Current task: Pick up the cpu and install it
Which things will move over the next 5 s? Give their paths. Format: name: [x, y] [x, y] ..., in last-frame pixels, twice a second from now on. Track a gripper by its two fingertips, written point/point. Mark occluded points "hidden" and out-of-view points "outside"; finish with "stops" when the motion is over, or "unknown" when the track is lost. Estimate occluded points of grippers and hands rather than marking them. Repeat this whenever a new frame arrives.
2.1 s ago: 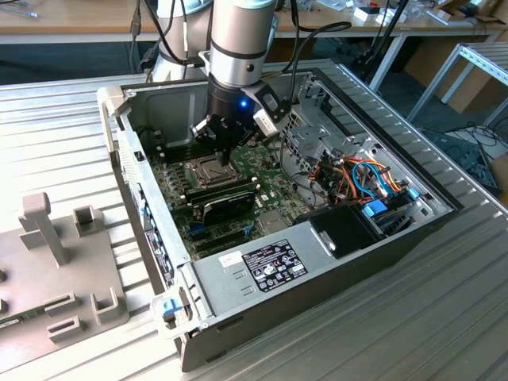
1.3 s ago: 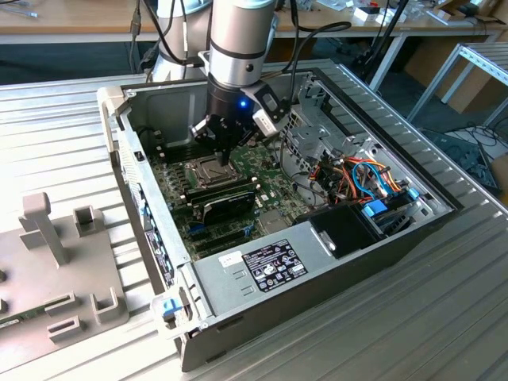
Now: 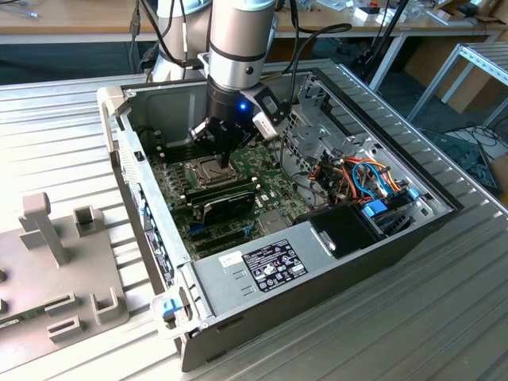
gripper: [224, 162]/[223, 162] [224, 163]/[223, 163] [223, 163]/[223, 163] [222, 164]/[222, 164] [222, 164]/[222, 164] [222, 164]/[222, 164] [221, 165]/[221, 165] [217, 166]/[217, 166] [215, 168]/[214, 168] stops

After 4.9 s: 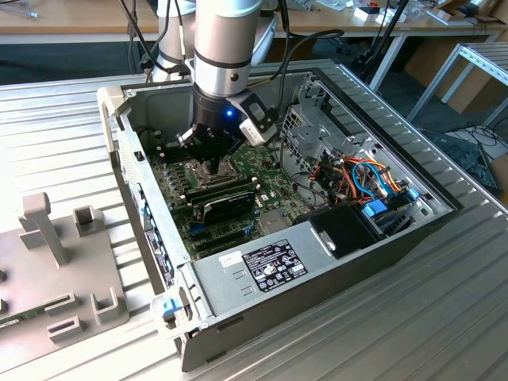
gripper: [213, 168]/[213, 169] [212, 169]/[212, 169] [211, 170]/[211, 170] [211, 172]/[210, 172] [210, 172]/[210, 172] [210, 173]/[209, 174] [209, 175]/[209, 175] stops

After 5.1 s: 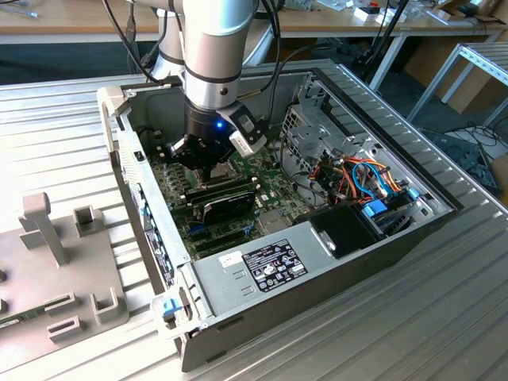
gripper: [206, 176]/[206, 176] [206, 176]/[206, 176] [206, 173]/[206, 173] [207, 172]/[206, 172] [207, 169]/[207, 169] [207, 166]/[207, 166] [207, 164]/[207, 164] [208, 162]/[207, 162] [206, 159]/[206, 160] [206, 157]/[205, 157] [207, 155]/[207, 155]

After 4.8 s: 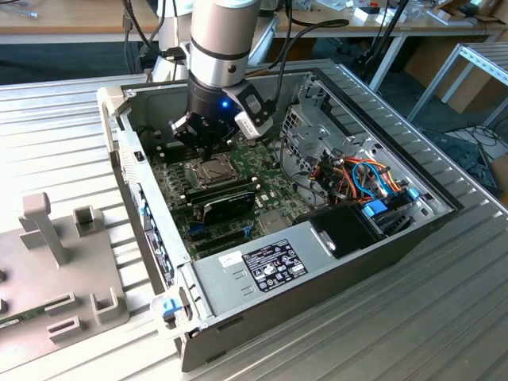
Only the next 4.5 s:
gripper: [206, 155]/[205, 155] [210, 155]/[210, 155] [213, 155]/[213, 155] [214, 156]/[214, 156] [213, 155]/[213, 155] [214, 155]/[213, 155] [214, 155]/[214, 155] [214, 155]/[214, 155] [215, 157]/[215, 157] [216, 160]/[215, 160]

